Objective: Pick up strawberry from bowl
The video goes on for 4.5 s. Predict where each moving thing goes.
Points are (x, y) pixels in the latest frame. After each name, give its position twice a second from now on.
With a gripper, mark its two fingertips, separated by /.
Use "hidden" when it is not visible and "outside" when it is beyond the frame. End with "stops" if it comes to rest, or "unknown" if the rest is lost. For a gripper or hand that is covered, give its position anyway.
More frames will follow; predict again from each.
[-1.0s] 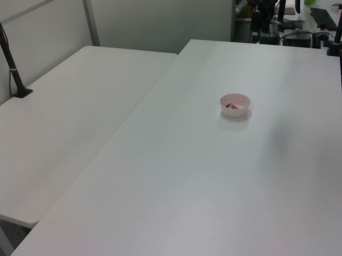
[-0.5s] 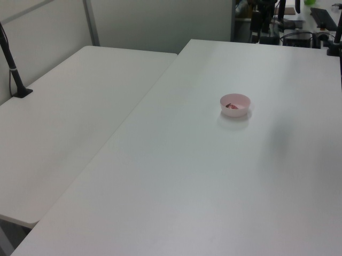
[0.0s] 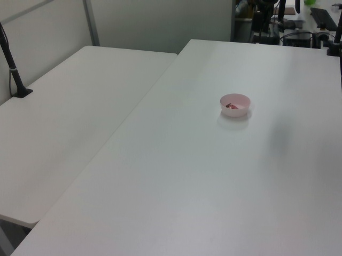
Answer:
red strawberry: (232, 108) (232, 108) (232, 108) (232, 108) (231, 109) (231, 105) (228, 87) (223, 88) (220, 90) (220, 90)
gripper: (264, 32)/(257, 42) (262, 48)/(255, 60) (249, 79)/(243, 92) (240, 90)/(236, 103) (234, 102)/(231, 114) (230, 105)/(228, 110) (231, 77)/(228, 81) (223, 88)/(220, 93) (226, 67)/(219, 77) (255, 33)/(244, 43)

